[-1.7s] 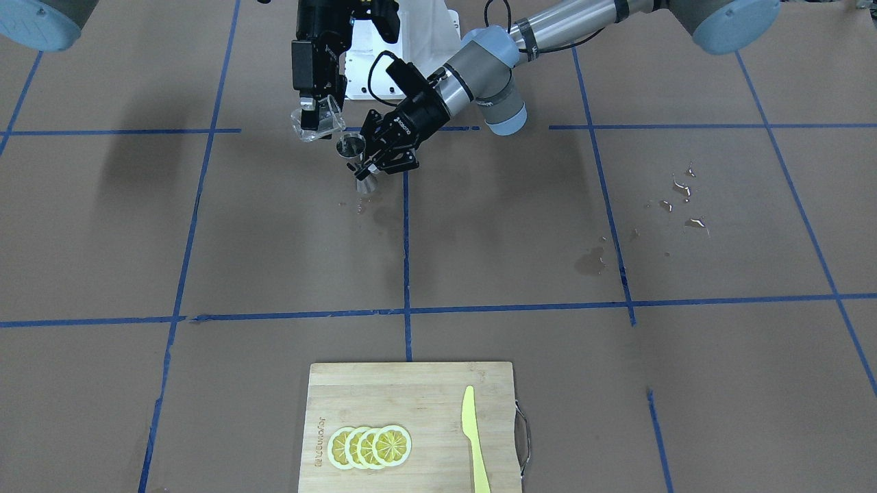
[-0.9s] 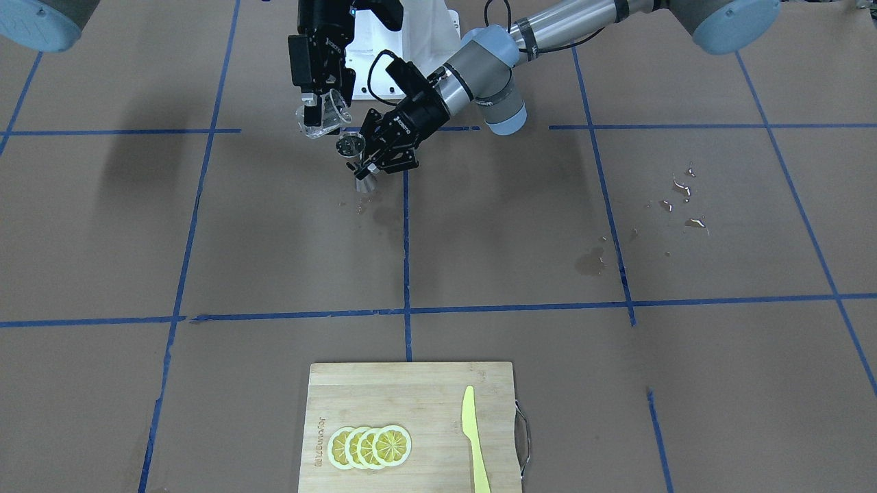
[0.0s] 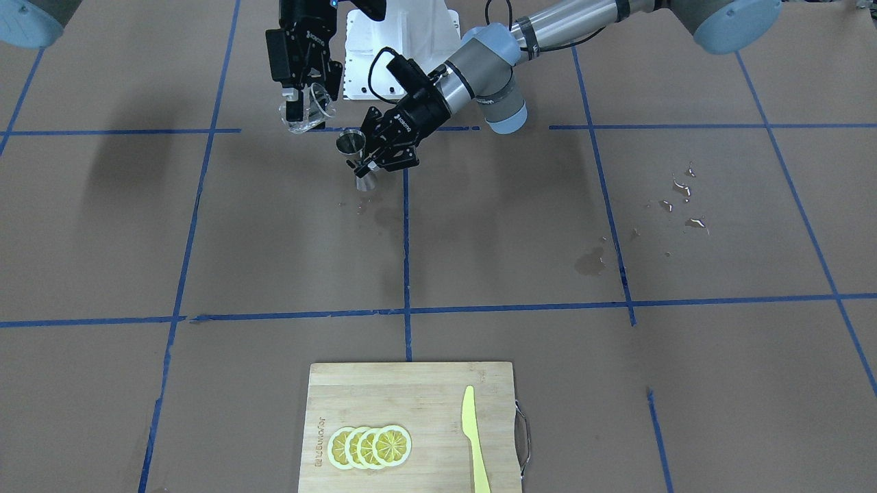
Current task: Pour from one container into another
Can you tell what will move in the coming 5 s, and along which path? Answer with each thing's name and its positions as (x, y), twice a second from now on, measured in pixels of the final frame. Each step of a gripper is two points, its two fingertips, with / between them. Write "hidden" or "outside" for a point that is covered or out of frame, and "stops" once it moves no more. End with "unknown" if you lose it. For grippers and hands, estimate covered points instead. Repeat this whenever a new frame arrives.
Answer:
clear glass measuring cup: (306, 110) (298, 110) (282, 116) (261, 127) (249, 133) (244, 135) (241, 136) (240, 136) (238, 135) (238, 134) (240, 141)
steel double-cone jigger: (358, 162) (359, 162) (376, 162) (405, 164) (455, 171) (521, 182) (582, 186) (640, 185) (690, 186) (722, 187) (726, 189)
robot's left gripper: (356, 174)/(350, 166) (358, 175)/(352, 167) (366, 174)/(360, 166) (393, 176)/(387, 168) (458, 195)/(448, 189) (528, 204)/(517, 199) (599, 201)/(587, 198) (645, 198)/(634, 195) (699, 200)/(688, 198) (727, 201)/(715, 200) (732, 201)/(721, 200)
robot's right gripper: (311, 129)/(288, 122) (303, 130)/(275, 125) (290, 139)/(260, 137) (275, 147)/(241, 146) (262, 153)/(227, 153) (257, 156)/(221, 155) (255, 156)/(219, 156) (253, 156)/(217, 156) (252, 156)/(216, 156) (254, 155)/(218, 155) (266, 158)/(230, 160)

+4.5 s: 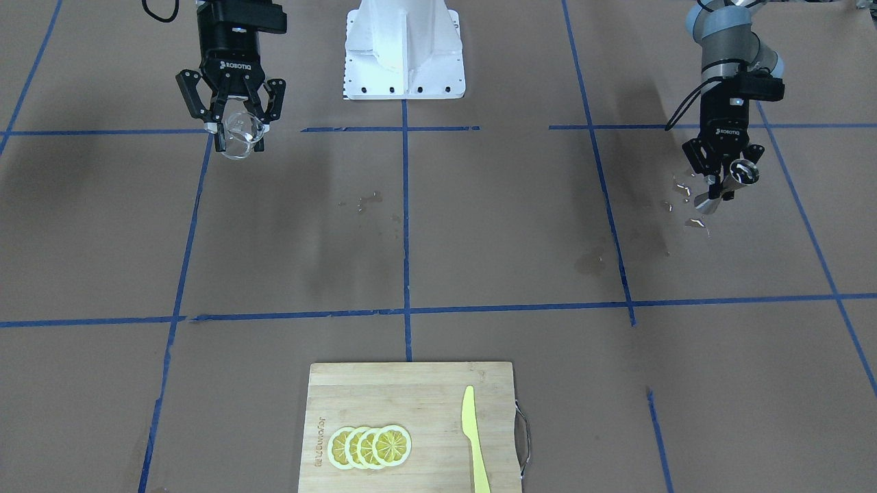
clear glass measuring cup: (238, 134) (241, 142) (243, 150) (245, 158) stops
steel double-cone jigger: (725, 188) (726, 189) (727, 190) (728, 192) (716, 190) (705, 189) (699, 188) stops
robot's left gripper: (727, 201)/(716, 200) (732, 201)/(721, 200) (733, 204)/(722, 203) (729, 203)/(718, 202) (713, 201)/(703, 200) (705, 200)/(694, 199) (700, 199)/(690, 198) stops
robot's right gripper: (255, 155)/(218, 155) (267, 159)/(231, 162) (272, 172)/(237, 174) stops

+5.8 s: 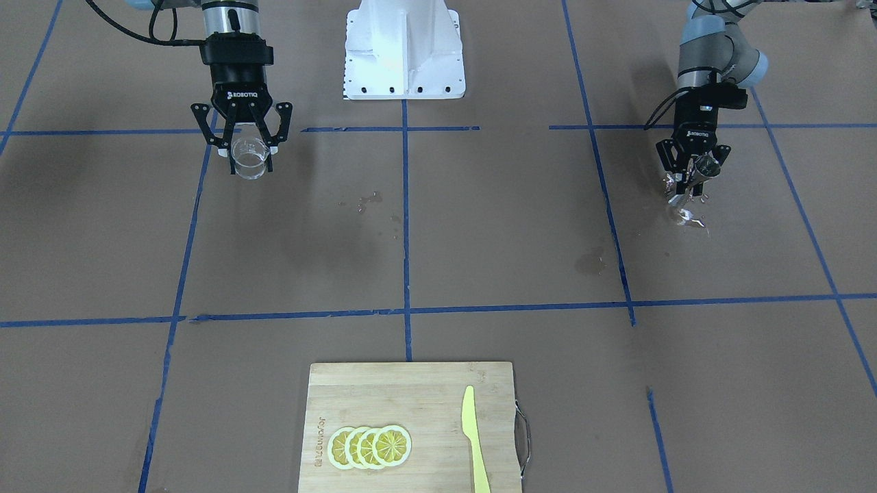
clear glass measuring cup: (249, 157) (249, 157) (249, 157) (249, 156) (248, 157) (249, 159) (251, 161) (246, 165) (233, 169) (216, 178) (198, 188)
robot's left gripper: (696, 197)/(681, 195) (700, 196)/(676, 193) (710, 185)/(667, 179) (711, 164)/(670, 154) (730, 146)/(691, 134) (788, 154)/(745, 139) (830, 180)/(786, 163) (837, 188)/(793, 173) (859, 182)/(813, 169) (868, 184)/(820, 170) (868, 185)/(820, 172)
robot's right gripper: (268, 176)/(234, 178) (268, 175)/(234, 177) (268, 174)/(234, 177) (267, 175)/(234, 177) (267, 179)/(233, 181) (274, 181)/(242, 183) (275, 180)/(243, 182) (264, 184)/(233, 184) (236, 194)/(206, 192) (213, 213)/(185, 214) (198, 219)/(171, 219)

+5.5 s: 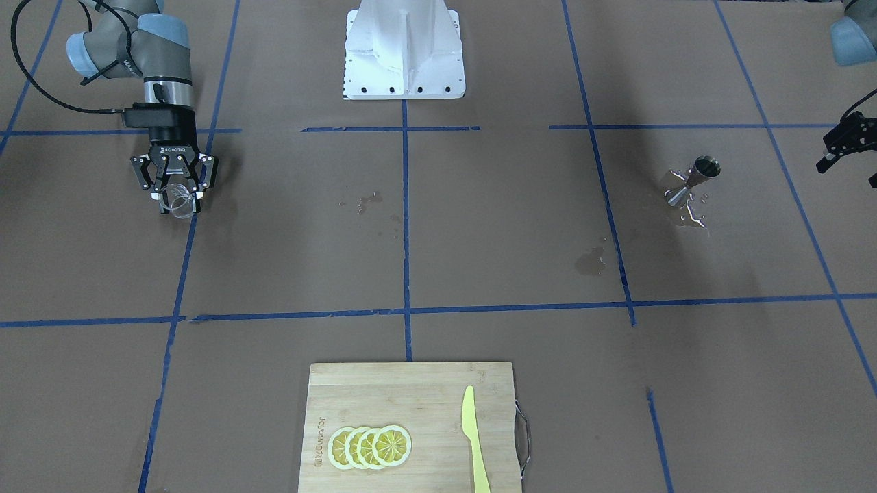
robot's left gripper: (869, 185)/(821, 171) (869, 185)/(821, 172) (870, 185)/(821, 172) (871, 183)/(822, 170) (873, 177)/(825, 165) (872, 174)/(825, 162) outside/(867, 151) outside outside outside outside
robot's right gripper: (197, 219)/(168, 220) (205, 214)/(162, 215) (198, 195)/(152, 200) (189, 159)/(143, 168) (132, 145)/(86, 153) (12, 168)/outside outside outside stops

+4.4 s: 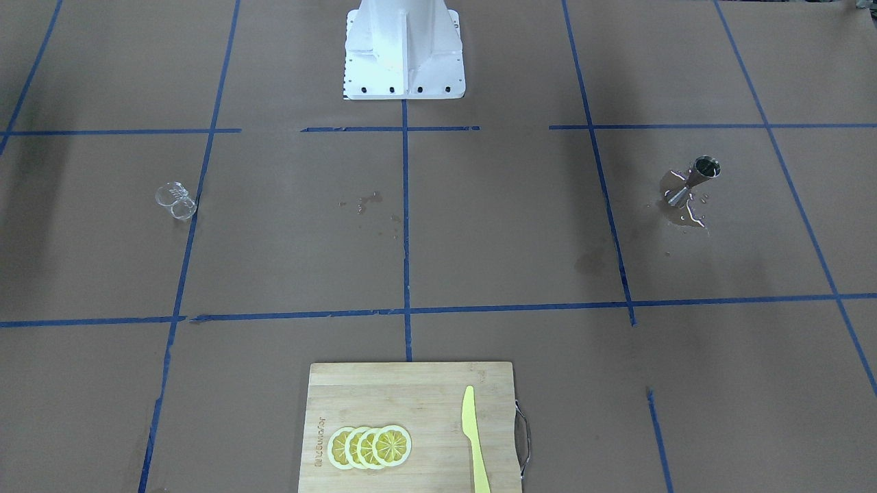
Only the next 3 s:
robot's left gripper: outside outside outside/(871, 115) stops

